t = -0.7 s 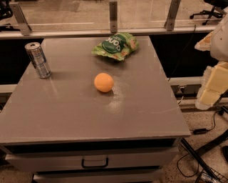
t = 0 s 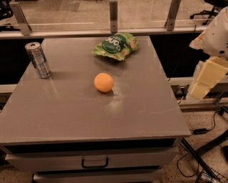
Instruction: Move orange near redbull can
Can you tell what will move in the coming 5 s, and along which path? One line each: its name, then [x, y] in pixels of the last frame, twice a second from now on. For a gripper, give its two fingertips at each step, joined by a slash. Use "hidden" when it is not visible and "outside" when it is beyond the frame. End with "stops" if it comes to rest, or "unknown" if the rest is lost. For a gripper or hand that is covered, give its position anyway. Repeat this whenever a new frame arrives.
orange: [104, 83] [104, 83] [104, 83] [104, 83] [104, 83] [104, 83] [104, 82] [104, 81] [102, 79] [92, 63] [80, 61]
robot gripper with yellow fingers: [192, 100]/[191, 45] [162, 90]/[166, 44] [135, 84]/[140, 46] [121, 90]/[128, 52] [113, 94]/[119, 57] [108, 97]/[112, 63] [104, 98]/[106, 68] [101, 95]/[103, 72] [100, 90]/[102, 71] [89, 73]/[92, 55] [76, 70]/[80, 53]

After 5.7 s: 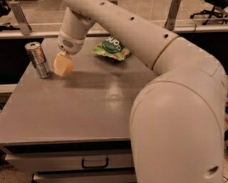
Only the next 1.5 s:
orange: [63, 65] [61, 68] [58, 69] [56, 72]
robot gripper with yellow fingers: [58, 74]/[64, 57] [56, 76]/[62, 60] [53, 78]/[59, 61] [51, 81]/[59, 61]

